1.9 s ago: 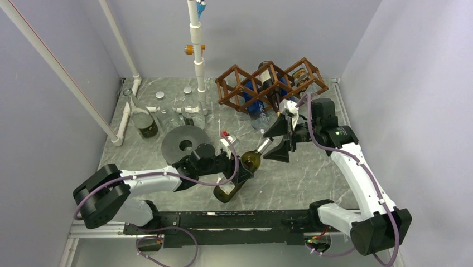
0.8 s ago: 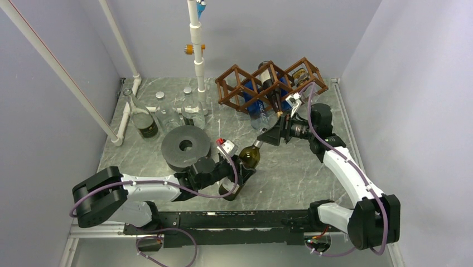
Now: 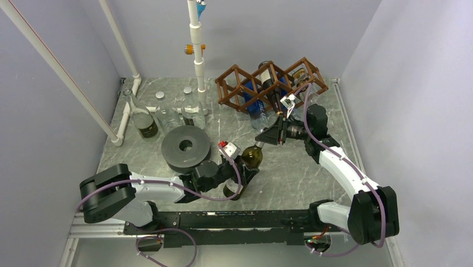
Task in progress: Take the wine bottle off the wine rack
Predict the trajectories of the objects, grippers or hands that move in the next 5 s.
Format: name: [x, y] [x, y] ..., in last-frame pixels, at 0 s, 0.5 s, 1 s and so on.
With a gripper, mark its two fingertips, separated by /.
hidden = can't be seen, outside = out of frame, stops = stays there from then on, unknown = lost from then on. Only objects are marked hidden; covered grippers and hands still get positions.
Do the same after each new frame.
green wine bottle: [245, 170] [247, 169] [250, 170] [256, 165] [267, 153] [289, 145] [325, 130] [332, 118] [337, 108] [335, 105] [333, 102]
robot's left gripper: [247, 158]/[259, 169] [248, 158]/[261, 169] [246, 154]/[261, 168] [232, 149]/[248, 162] [217, 146]/[235, 158] [212, 149]/[230, 160] stops
robot's right gripper: [255, 138]/[257, 136] [256, 137]/[257, 136] [258, 138]/[259, 136] [261, 136]/[263, 133] [267, 129]/[270, 124] [292, 124]/[296, 120] [330, 106]/[336, 103] [339, 93]/[345, 91] [344, 85]/[349, 84] [340, 81]/[346, 79] [338, 79]/[343, 77]

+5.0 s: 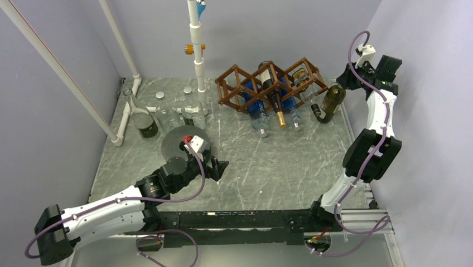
robot's right gripper: [338, 79]/[343, 77] [336, 81]/[342, 79] [334, 76]/[349, 71] [334, 72]/[353, 64] [327, 76]/[345, 66] [317, 87]/[333, 77] [311, 98]/[326, 89] [310, 100]/[324, 92] [308, 101]/[323, 92] [306, 103]/[321, 95] [304, 106]/[320, 98]

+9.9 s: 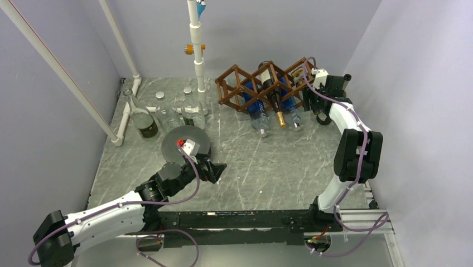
clear bottle with black and gold label: [306, 88] [306, 89] [307, 90] [309, 96] [312, 101] [314, 107] [315, 112] [317, 118] [317, 125] [318, 132] [315, 137]
robot's left gripper: [210, 155]/[226, 164] [209, 155]/[226, 164] [209, 155]/[225, 164] [209, 155]/[225, 163] [209, 155]/[225, 163] [210, 155]/[226, 164] [210, 156]/[226, 165] [211, 156]/[226, 165] [211, 157]/[226, 166] [212, 157]/[227, 166] [221, 159]/[233, 175]
robot's right gripper: [303, 105]/[316, 102] [306, 106]/[313, 104] [307, 107]/[314, 106] [311, 116]/[317, 115] [313, 118]/[319, 117] [316, 123]/[323, 122] [318, 127]/[325, 126] [320, 133]/[327, 133] [323, 135]/[330, 134] [324, 139]/[330, 138] [326, 145]/[333, 142]

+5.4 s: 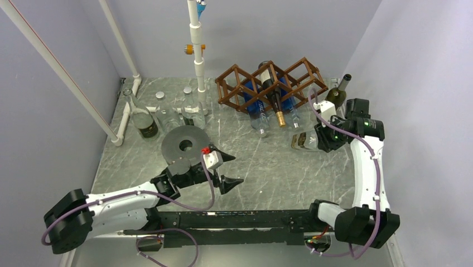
clear bottle with black and gold label: [310, 140] [288, 145] [274, 150] [267, 153] [263, 154] [260, 155] [257, 156] [251, 159] [247, 161] [245, 163] [242, 165]
robot's left gripper: [235, 158]/[243, 179] [248, 152]/[255, 176] [254, 147]/[262, 171] [260, 143]/[269, 165] [263, 143]/[271, 164] [265, 147]/[271, 162] [261, 150]/[268, 165] [255, 155]/[262, 168] [250, 154]/[258, 166] [246, 153]/[255, 166] [244, 155]/[252, 169]
robot's right gripper: [319, 147]/[324, 143] [299, 149]/[302, 144] [287, 152]/[289, 147] [280, 155]/[282, 149] [279, 156]/[280, 149] [278, 155]/[279, 149] [270, 158]/[273, 138] [261, 150]/[261, 127] [262, 147]/[262, 127] [266, 155]/[264, 134] [264, 160]/[263, 139]

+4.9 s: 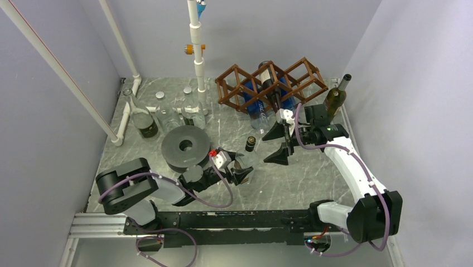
clear bottle with black and gold label: [243, 164] [239, 168] [241, 170] [241, 170] [241, 170] [231, 168] [218, 163] [189, 155] [165, 148] [144, 142] [135, 142]
robot's left gripper: [245, 155]/[253, 168] [241, 155]/[252, 173] [236, 151]/[247, 171] [241, 143]/[253, 162] [249, 149]/[253, 155] [245, 150]/[249, 156] [224, 137]/[230, 143] [197, 125]/[204, 128] [152, 114]/[160, 115] [126, 112]/[134, 110] [114, 115]/[121, 112]

